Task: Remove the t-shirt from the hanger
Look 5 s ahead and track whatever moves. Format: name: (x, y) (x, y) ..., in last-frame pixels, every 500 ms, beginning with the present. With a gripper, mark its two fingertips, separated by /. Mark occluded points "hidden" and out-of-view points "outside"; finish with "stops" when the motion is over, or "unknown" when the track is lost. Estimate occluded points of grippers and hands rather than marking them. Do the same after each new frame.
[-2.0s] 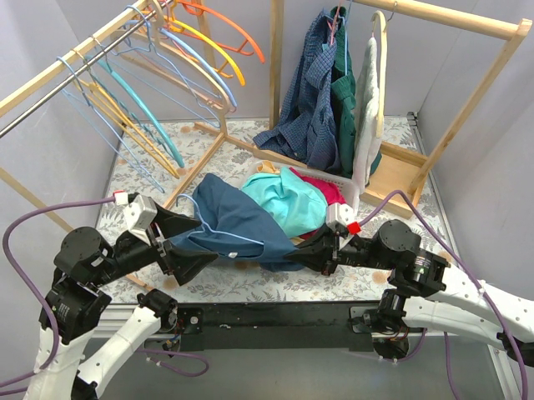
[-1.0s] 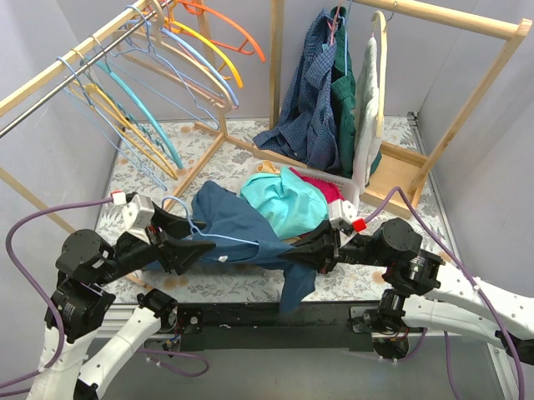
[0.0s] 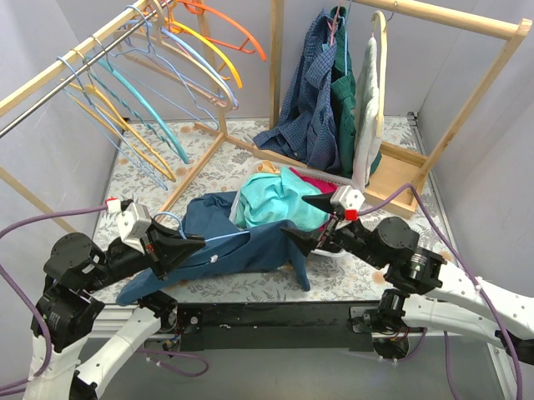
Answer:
dark blue t-shirt: (224, 248) (227, 246) (231, 244) (233, 242) (224, 248) (220, 255) (222, 257) (220, 258) (220, 258) (219, 257) (222, 249)
light blue wire hanger: (200, 246) (198, 248) (196, 251) (194, 253) (199, 255) (208, 243) (212, 243) (211, 246) (209, 247) (212, 243) (242, 207)
robot's left gripper: (205, 240)/(205, 241) (197, 240)/(197, 241) (195, 247)/(195, 247) (196, 248)/(196, 249) (193, 253)/(193, 253) (214, 231)/(214, 231) (216, 236)/(216, 236) (213, 241)/(213, 241) (212, 242)/(212, 242) (201, 223)/(215, 247) (179, 220)/(205, 238)
robot's right gripper: (282, 226)/(302, 198) (281, 226)/(288, 216) (303, 203)/(303, 203) (335, 189)/(335, 189) (303, 203)/(303, 203) (281, 228)/(293, 214) (289, 231)/(304, 202) (277, 244)/(283, 219) (274, 244)/(275, 233) (283, 240)/(283, 240) (313, 224)/(313, 224)

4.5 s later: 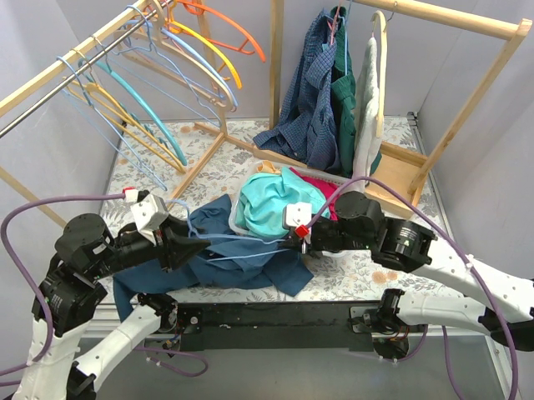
dark blue t-shirt: (219, 257) (222, 249) (225, 245) (219, 241) (214, 238) (216, 240) (219, 243) (219, 244) (220, 245) (221, 247) (224, 250)
light blue wire hanger: (212, 243) (242, 207) (261, 198) (273, 187) (272, 170) (207, 135) (164, 67) (156, 71) (148, 74) (143, 77) (146, 80)
robot's left gripper: (206, 230)/(212, 242) (182, 221)/(206, 242) (174, 209)/(203, 214) (187, 203)/(187, 203) (176, 200)/(176, 200) (186, 205)/(186, 205) (191, 215)/(191, 215) (193, 218)/(193, 218) (197, 220)/(197, 220) (199, 219)/(199, 219) (208, 219)/(208, 219)
robot's right gripper: (279, 242)/(279, 242) (309, 226)/(309, 226) (333, 221)/(333, 220) (341, 227)/(342, 226) (343, 213)/(343, 212) (273, 174)/(273, 174) (225, 108)/(226, 108) (200, 112)/(200, 112) (201, 106)/(201, 106) (200, 118)/(202, 114) (235, 145)/(250, 122)

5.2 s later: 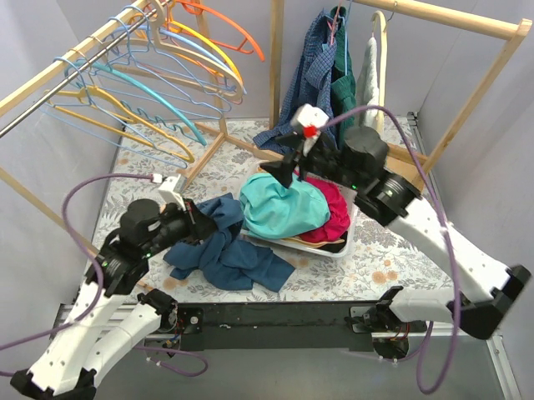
dark blue t-shirt: (225, 251) (228, 253) (229, 254) (229, 254) (229, 254) (226, 234) (227, 213) (242, 210) (269, 182) (291, 174) (299, 207)
robot's left gripper: (222, 223)/(222, 223) (226, 247)/(236, 243) (209, 232)/(234, 223) (203, 258)/(226, 242) (214, 255)/(216, 254) (212, 218)/(216, 217) (226, 193)/(230, 193) (245, 193)/(248, 194) (271, 163)/(274, 164) (300, 149)/(303, 149) (311, 205)/(314, 206)
robot's right gripper: (261, 163)/(277, 139) (293, 194)/(310, 172) (291, 204)/(308, 183) (294, 213)/(311, 194) (298, 215)/(315, 195) (299, 213)/(316, 195) (319, 200)/(340, 186) (332, 196)/(355, 185) (341, 190)/(365, 179) (348, 190)/(373, 181) (351, 194)/(376, 184)

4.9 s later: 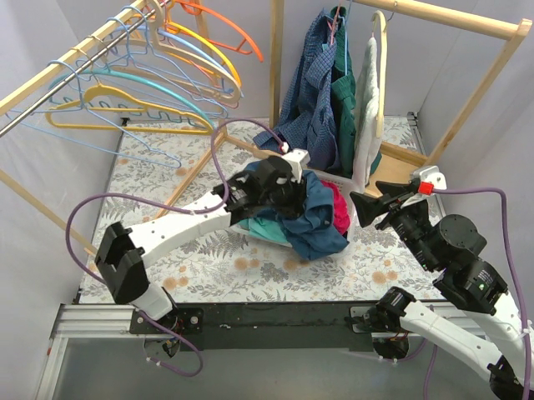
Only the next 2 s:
robot's left gripper: (307, 206)/(310, 207) (311, 196)/(315, 196) (302, 207)/(323, 209) (287, 203)/(317, 207) (252, 207)/(284, 208)
robot's right gripper: (351, 191)/(376, 182) (356, 198)/(381, 189) (355, 201)/(379, 191) (349, 202)/(373, 192) (341, 213)/(370, 201)

